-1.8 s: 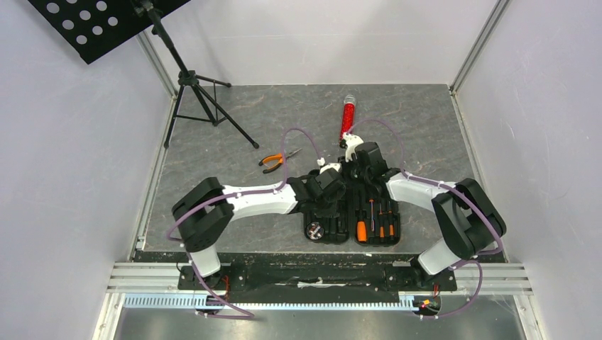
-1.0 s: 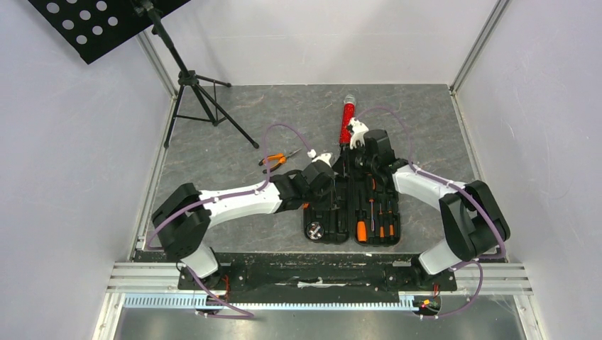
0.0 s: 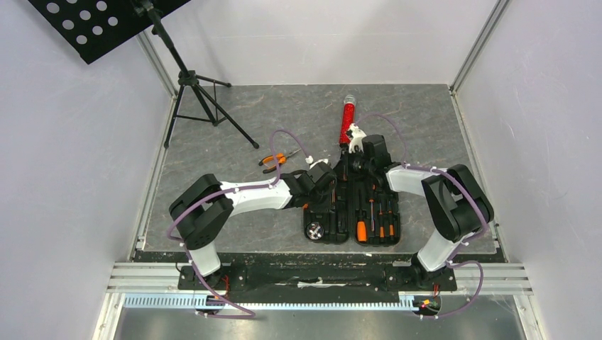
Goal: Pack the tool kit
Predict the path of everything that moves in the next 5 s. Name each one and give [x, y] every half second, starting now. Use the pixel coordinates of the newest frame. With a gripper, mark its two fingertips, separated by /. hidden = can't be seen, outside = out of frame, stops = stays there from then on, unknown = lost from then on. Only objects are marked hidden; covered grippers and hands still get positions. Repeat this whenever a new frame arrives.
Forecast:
orange-handled pliers: [277, 160] [277, 160] [277, 160] [277, 160] [277, 160] [277, 160] [277, 160] [277, 160] [278, 160] [281, 164] [299, 177]
robot's left gripper: [333, 210]/[333, 210] [335, 210]/[335, 210] [335, 209]/[335, 209] [335, 209]/[335, 209] [334, 208]/[334, 208] [333, 208]/[333, 208] [303, 164]/[319, 162] [267, 156]/[283, 160] [275, 165]/[282, 167] [284, 171]/[284, 171] [310, 179]/[310, 179]
robot's right gripper: [333, 172]/[334, 172] [342, 172]/[342, 172] [334, 161]/[335, 161] [334, 171]/[334, 170] [331, 173]/[331, 173] [330, 174]/[330, 174] [337, 151]/[347, 146] [354, 179]/[375, 171] [357, 184]/[380, 176] [359, 187]/[381, 179] [360, 188]/[382, 180]

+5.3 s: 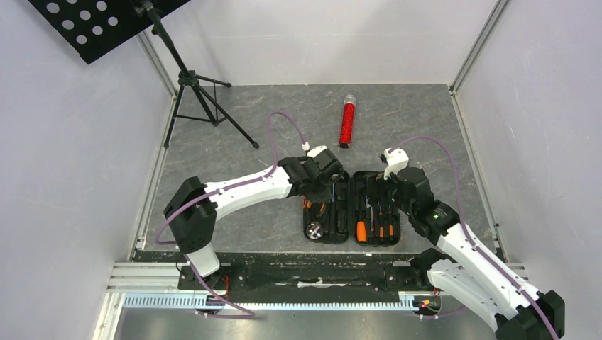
robot's left gripper: [326, 199]/[326, 199] [329, 202]/[329, 202] [325, 204]/[327, 203] [322, 199]/[327, 197] [302, 201]/[307, 200] [301, 201]/[306, 200] [301, 202]/[307, 200] [303, 202]/[318, 198] [307, 203]/[320, 200] [310, 206]/[317, 205] [311, 206]/[313, 206]
robot's right gripper: [361, 189]/[383, 181] [361, 190]/[384, 182] [360, 191]/[382, 183] [351, 192]/[371, 184] [331, 192]/[338, 189] [325, 200]/[326, 199] [323, 198]/[325, 197] [321, 178]/[323, 177] [325, 184]/[325, 184] stops

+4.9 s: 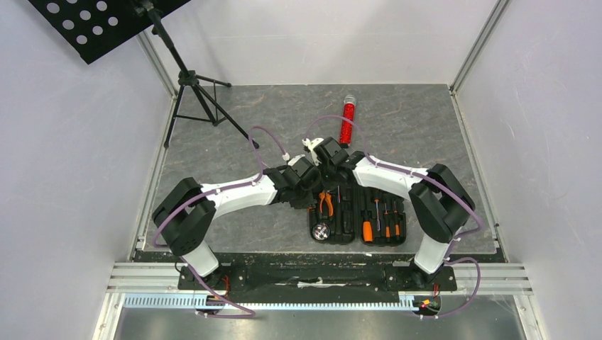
robot's left gripper: [311, 206]/[313, 206] [309, 206]/[313, 205] [307, 205]/[313, 203] [307, 205]/[312, 203] [300, 194]/[308, 191] [297, 195]/[305, 192] [303, 202]/[312, 199] [300, 204]/[309, 200] [295, 203]/[304, 200] [294, 204]/[306, 201] [302, 204]/[315, 201]
robot's right gripper: [324, 187]/[324, 187] [325, 186]/[325, 186] [323, 198]/[323, 198] [324, 205]/[324, 205] [324, 193]/[329, 192] [320, 199]/[323, 199] [320, 201]/[321, 201] [317, 201]/[319, 201] [318, 178]/[320, 178] [323, 191]/[326, 190] [362, 175]/[379, 172]

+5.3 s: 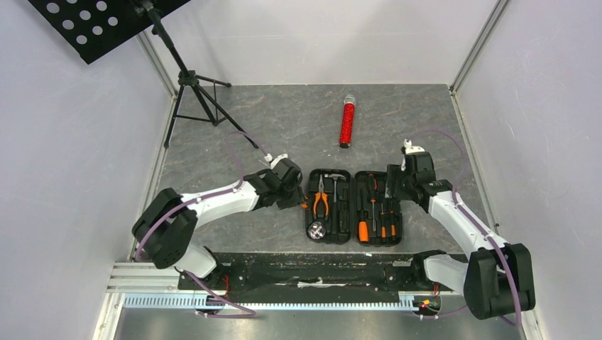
black tool case: [354, 208] [343, 207] [339, 209] [332, 198] [331, 192] [336, 194] [338, 197] [333, 199] [324, 203] [318, 205] [318, 207]
orange-handled pliers: [321, 199] [311, 198] [307, 201] [304, 198] [304, 197] [306, 200] [305, 201] [300, 204] [291, 207] [286, 209] [286, 209]
slim orange and black screwdriver: [373, 205] [364, 206] [359, 207] [350, 191] [332, 190] [318, 199] [317, 200] [319, 197] [322, 190] [332, 193] [337, 199]
robot's left gripper: [295, 203]/[304, 200] [293, 202]/[298, 200] [290, 204]/[292, 202] [290, 202]/[291, 200] [297, 205]/[298, 204] [296, 205]/[296, 205] [293, 208]/[294, 207] [291, 207]/[292, 207] [281, 213]/[282, 212] [266, 221]/[271, 219] [253, 202]/[268, 196]
robot's right gripper: [387, 191]/[406, 192] [385, 195]/[402, 198] [378, 199]/[386, 200] [373, 186]/[377, 185] [310, 201]/[315, 197] [311, 196]/[318, 190] [313, 200]/[322, 191] [306, 196]/[310, 191] [310, 187]/[311, 185] [331, 185]/[333, 184] [330, 189]/[335, 187]

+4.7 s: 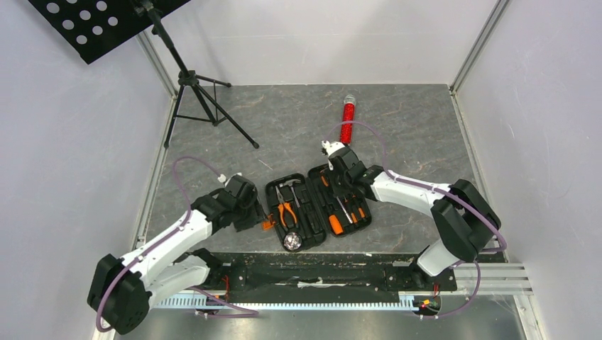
robot's left gripper: [253, 224]/[266, 219] [272, 181]/[283, 176] [315, 180]/[321, 179] [322, 183]/[327, 182] [325, 177]/[330, 176] [328, 177]/[331, 176] [330, 179]/[333, 178] [331, 179]/[332, 178] [335, 181]/[335, 181] [329, 172]/[335, 169] [320, 171]/[326, 169]
robot's right gripper: [332, 188]/[334, 187] [329, 190]/[339, 187] [337, 190]/[341, 189] [339, 198]/[340, 198] [335, 198]/[337, 197] [340, 200]/[341, 200] [344, 210]/[345, 209] stops

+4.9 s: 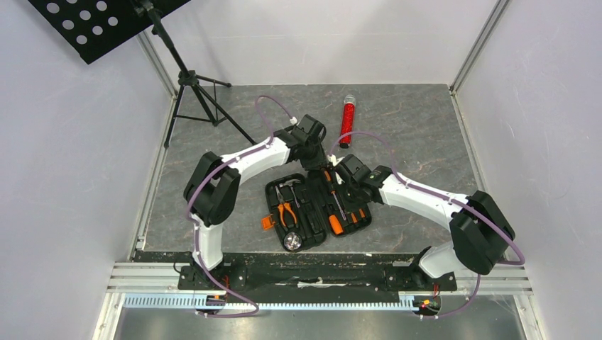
robot's left gripper: [320, 168]/[327, 166] [323, 173]/[327, 172] [323, 173]/[326, 172] [323, 173]/[326, 173] [324, 174]/[326, 174] [323, 176]/[325, 175] [323, 173]/[329, 171] [287, 153]/[303, 145] [255, 205]/[269, 196] [267, 208]/[276, 201] [281, 205]/[288, 199]
robot's right gripper: [344, 210]/[345, 210] [346, 214]/[347, 214] [340, 210]/[341, 209] [343, 214]/[343, 214] [343, 215]/[343, 215] [343, 218]/[343, 218] [339, 211]/[342, 210] [349, 184]/[367, 179] [345, 190]/[359, 187] [340, 184]/[349, 182] [298, 199]/[305, 191]

